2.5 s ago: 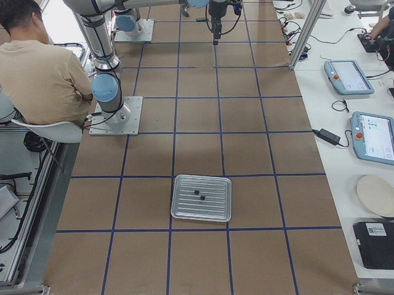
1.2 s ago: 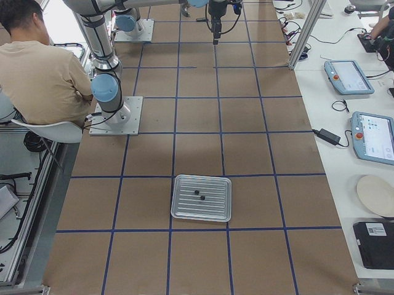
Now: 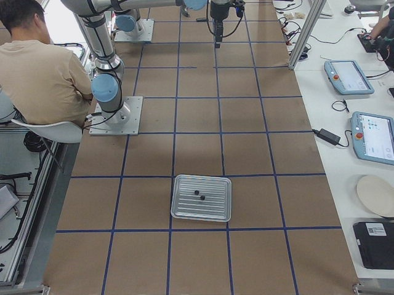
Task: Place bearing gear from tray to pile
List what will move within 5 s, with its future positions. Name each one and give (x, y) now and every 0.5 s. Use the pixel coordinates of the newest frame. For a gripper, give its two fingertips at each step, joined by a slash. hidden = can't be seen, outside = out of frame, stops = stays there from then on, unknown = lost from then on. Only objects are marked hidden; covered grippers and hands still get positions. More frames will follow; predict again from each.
small black bearing gear: (203, 198) (203, 198) (203, 198) hidden hidden hidden hidden hidden hidden hidden (212, 102)
robot's right gripper: (216, 36)/(217, 47) (213, 66)/(216, 80) (204, 130)/(204, 149) (206, 183)/(203, 204) (204, 189)/(199, 208) (204, 193)/(199, 210) (203, 195)/(198, 209) (201, 199)/(199, 205) (203, 194)/(201, 199) (210, 145)/(208, 149) (215, 94)/(213, 96)

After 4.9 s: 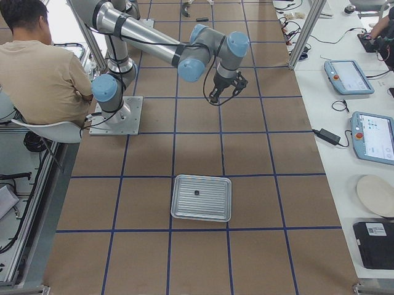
small black bearing gear: (212, 102) hidden hidden hidden (217, 65) stops
robot's left gripper: outside outside outside outside outside outside (213, 16)/(216, 24) (214, 41)/(217, 50) (214, 55)/(216, 64) (215, 60)/(217, 68) (216, 64)/(217, 68)
robot's right gripper: (215, 99)/(213, 102) (219, 66)/(216, 67) (218, 60)/(215, 61) (217, 62)/(213, 63) (227, 56)/(216, 62) (234, 62)/(223, 71) (225, 95)/(220, 109) (206, 148)/(205, 167) (194, 181)/(194, 199) (193, 184)/(193, 200) (193, 187)/(193, 199)

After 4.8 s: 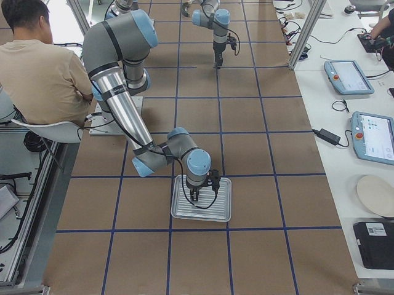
small black bearing gear: (217, 65) (217, 65) (216, 52) (215, 34) (210, 21) (206, 9) stops
robot's left gripper: (216, 62)/(218, 69) (217, 65)/(217, 67) (215, 52)/(215, 55) (216, 28)/(216, 30) (212, 10)/(212, 12) (205, 6)/(205, 8) (203, 3)/(202, 7) outside/(208, 2) outside outside outside
robot's right gripper: (193, 186)/(193, 200) (193, 189)/(193, 199) (193, 191)/(193, 198) (194, 194)/(194, 195) (194, 195)/(194, 195) (195, 193)/(194, 196) (196, 187)/(195, 201) (196, 186)/(195, 201) (196, 188)/(195, 201) (197, 190)/(197, 201) (198, 193)/(198, 198)

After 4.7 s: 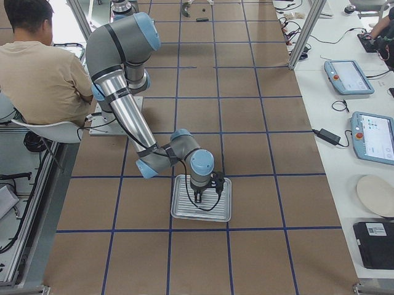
small black bearing gear: hidden hidden hidden (206, 120) (210, 99) (215, 77) (217, 66) stops
robot's left gripper: outside outside outside outside outside outside outside outside/(213, 3) (216, 25)/(221, 32) (217, 49)/(222, 57) (215, 59)/(220, 68)
robot's right gripper: (198, 191)/(197, 200) (199, 192)/(199, 197) (205, 164)/(204, 168) (209, 115)/(207, 118) (214, 77)/(212, 79) (218, 64)/(215, 66) (218, 63)/(214, 66) (232, 54)/(222, 62) (217, 42)/(209, 53) (209, 48)/(210, 59) (212, 45)/(215, 57)

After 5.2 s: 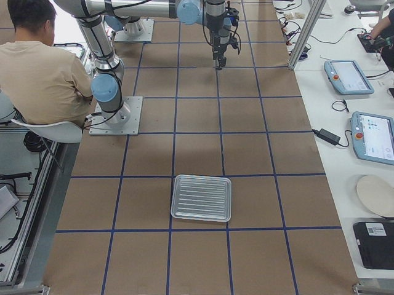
robot's left gripper: (214, 61)/(219, 70) (216, 65)/(218, 71) (217, 66)/(219, 69) (223, 46)/(224, 48) (223, 19)/(223, 21) (214, 9)/(214, 11) (209, 10)/(208, 12) (205, 10)/(205, 11) (203, 11)/(203, 12) (204, 10)/(203, 12) (205, 6)/(204, 10)

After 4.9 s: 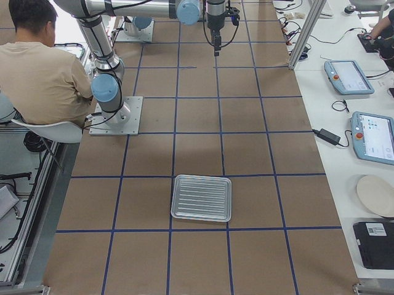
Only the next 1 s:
robot's left gripper: (205, 7)/(204, 10) outside/(211, 4) outside

